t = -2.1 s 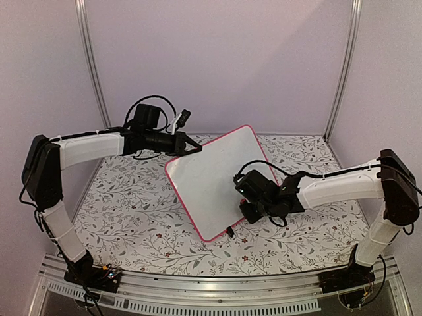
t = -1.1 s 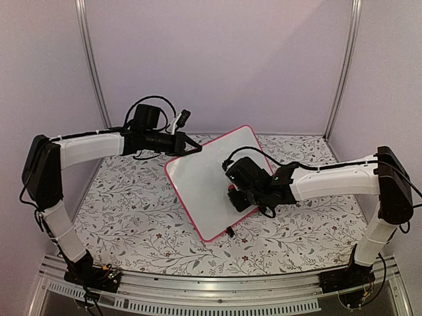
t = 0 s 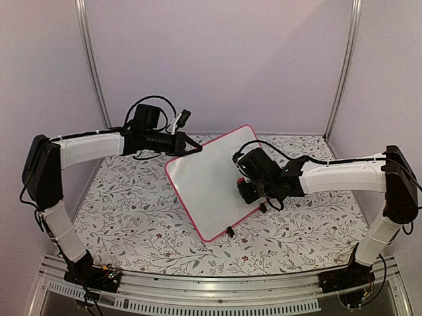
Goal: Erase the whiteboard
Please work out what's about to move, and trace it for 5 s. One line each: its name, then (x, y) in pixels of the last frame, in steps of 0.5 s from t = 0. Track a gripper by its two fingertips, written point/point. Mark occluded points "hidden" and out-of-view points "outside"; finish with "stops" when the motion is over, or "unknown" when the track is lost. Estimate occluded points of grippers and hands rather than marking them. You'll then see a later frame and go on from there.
red and black eraser: (243, 186) (245, 193) (248, 205) (250, 193) (251, 181) (249, 185) (250, 190) (252, 196) (254, 200) (254, 191) (252, 183)
robot's right gripper: (244, 187)/(249, 184) (245, 196)/(250, 193) (248, 205)/(252, 203) (253, 197)/(258, 194) (251, 182)/(257, 179) (249, 185)/(254, 183) (251, 193)/(256, 191) (253, 198)/(258, 196) (255, 206)/(260, 203) (253, 184)/(259, 181) (251, 183)/(256, 181)

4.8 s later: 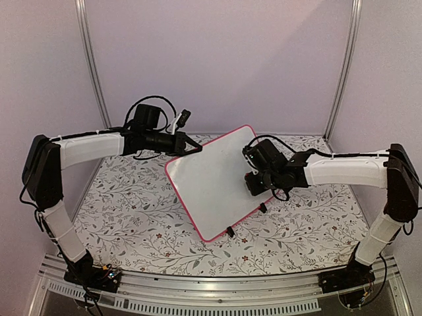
red and black eraser: (251, 180) (254, 188) (260, 198) (258, 173) (256, 177) (260, 187) (261, 190) (260, 189) (260, 188) (259, 187) (262, 193)
robot's right gripper: (251, 181)/(256, 179) (255, 190)/(260, 187) (262, 199)/(267, 197) (259, 171)/(264, 170) (256, 178)/(261, 176) (260, 189)/(265, 187) (262, 192)/(267, 191) (264, 191)/(269, 189) (256, 180)/(261, 178) (259, 190)/(264, 188) (262, 197)/(267, 195)

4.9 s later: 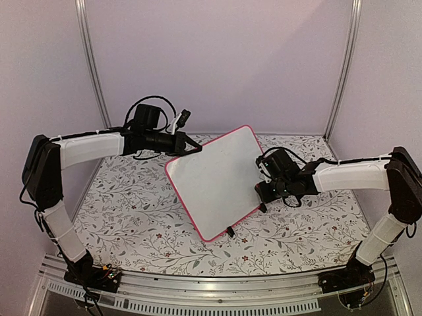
red and black eraser: (260, 191) (266, 199) (261, 169) (262, 172) (265, 181) (267, 184) (266, 179) (266, 173) (270, 183) (271, 187) (265, 178)
robot's right gripper: (260, 193)/(265, 192) (266, 203)/(271, 201) (262, 170)/(268, 168) (263, 174)/(268, 173) (265, 183)/(270, 181) (269, 191)/(273, 189) (266, 173)/(271, 171) (266, 173)/(271, 171) (269, 184)/(274, 182) (273, 192)/(277, 190) (262, 165)/(267, 164)

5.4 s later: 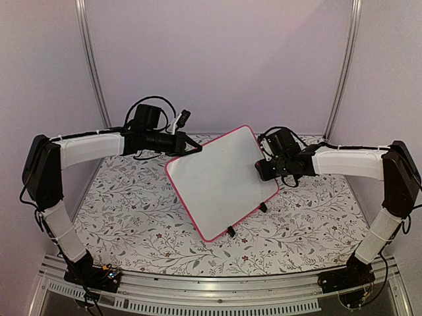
red and black eraser: (260, 169) (263, 174) (262, 175) (262, 177) (258, 178) (261, 190) (275, 186) (291, 183) (297, 187) (295, 188) (291, 189)
robot's right gripper: (261, 170)/(266, 169) (264, 177)/(269, 175) (267, 184)/(272, 183) (264, 184)/(269, 182) (257, 180)/(262, 178) (260, 195)/(265, 193) (274, 185)/(279, 184) (297, 180)/(302, 180) (293, 182)/(302, 183) (285, 186)/(297, 188) (276, 177)/(294, 186)

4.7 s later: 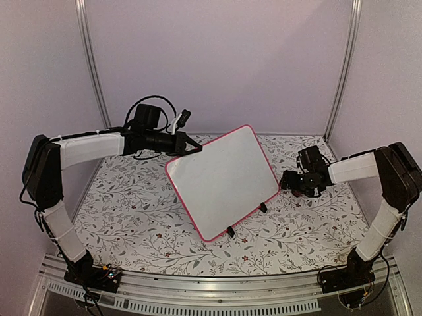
robot's left gripper: (200, 149)/(201, 149) (200, 149)/(201, 149) (198, 150)/(203, 149) (184, 138)/(197, 138) (163, 105)/(178, 105) (118, 114)/(139, 120) (111, 132)/(134, 140) (111, 132)/(134, 141) (111, 132)/(134, 141) (110, 132)/(133, 140) (106, 130)/(129, 138)
robot's right gripper: (279, 183)/(298, 189) (275, 174)/(292, 184) (281, 165)/(299, 175) (294, 155)/(314, 162) (311, 138)/(332, 142) (324, 136)/(346, 136) stops

